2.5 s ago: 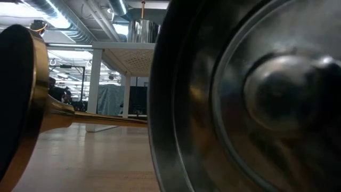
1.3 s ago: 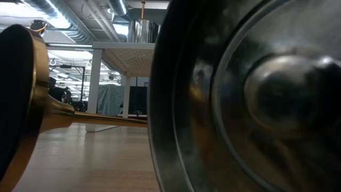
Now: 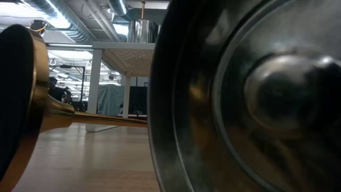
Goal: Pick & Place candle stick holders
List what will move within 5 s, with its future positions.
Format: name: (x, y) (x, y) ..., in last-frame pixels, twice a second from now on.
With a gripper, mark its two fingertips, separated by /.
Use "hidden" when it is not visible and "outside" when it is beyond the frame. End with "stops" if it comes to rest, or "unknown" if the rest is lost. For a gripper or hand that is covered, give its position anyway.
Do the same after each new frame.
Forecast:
pink patterned candle holder: hidden hidden hidden hidden hidden hidden (136, 7) (126, 8) (118, 11) (118, 16) (119, 21)
black robot gripper: outside outside outside outside outside outside (148, 10)/(126, 20) (138, 10)/(117, 23) (129, 12)/(110, 27) (129, 19)/(111, 32) (129, 26)/(111, 37)

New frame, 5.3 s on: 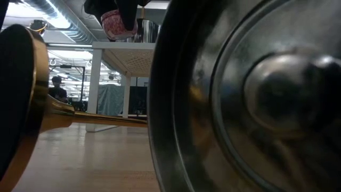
pink patterned candle holder: (119, 25) (119, 29) (118, 31) (123, 33) (122, 34) (123, 34) (123, 34) (126, 34) (128, 35) stops
black robot gripper: (129, 30)/(111, 40) (131, 36)/(110, 42) (128, 39)/(109, 43) (129, 39)/(108, 43) (123, 35)/(104, 42) (112, 23)/(96, 35) (103, 25)/(94, 32) (108, 29)/(101, 32) (112, 32)/(107, 32) outside outside

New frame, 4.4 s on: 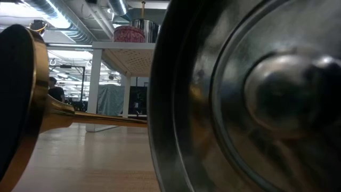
gold candlestick holder: (80, 115) (80, 115) (80, 115) (80, 115) (80, 115) (80, 115) (80, 115) (80, 115) (80, 115) (74, 115) (59, 114)
black robot gripper: outside outside outside outside outside (146, 9)/(140, 10) (146, 83)/(137, 84) (164, 121)/(135, 112) (168, 127)/(133, 114) (152, 138)/(128, 125) (112, 162)/(116, 149)

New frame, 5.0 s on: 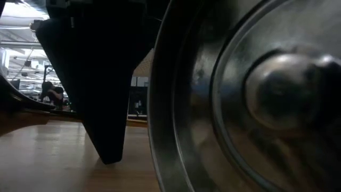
gold candlestick holder: (59, 114) (54, 47) (51, 6) hidden hidden hidden hidden hidden hidden hidden hidden
black robot gripper: (112, 162)/(116, 149) (126, 82)/(126, 77) (134, 35)/(132, 33) outside (184, 27)/(176, 29) (184, 28)/(176, 31) (184, 31)/(176, 34) (184, 34)/(176, 37) (184, 35)/(175, 37) (186, 35)/(170, 37) (186, 30)/(166, 33)

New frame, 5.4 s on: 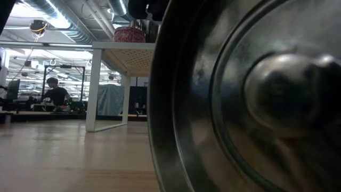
black robot gripper: (184, 19)/(161, 21) (184, 8)/(164, 12) outside outside outside outside outside outside outside outside outside

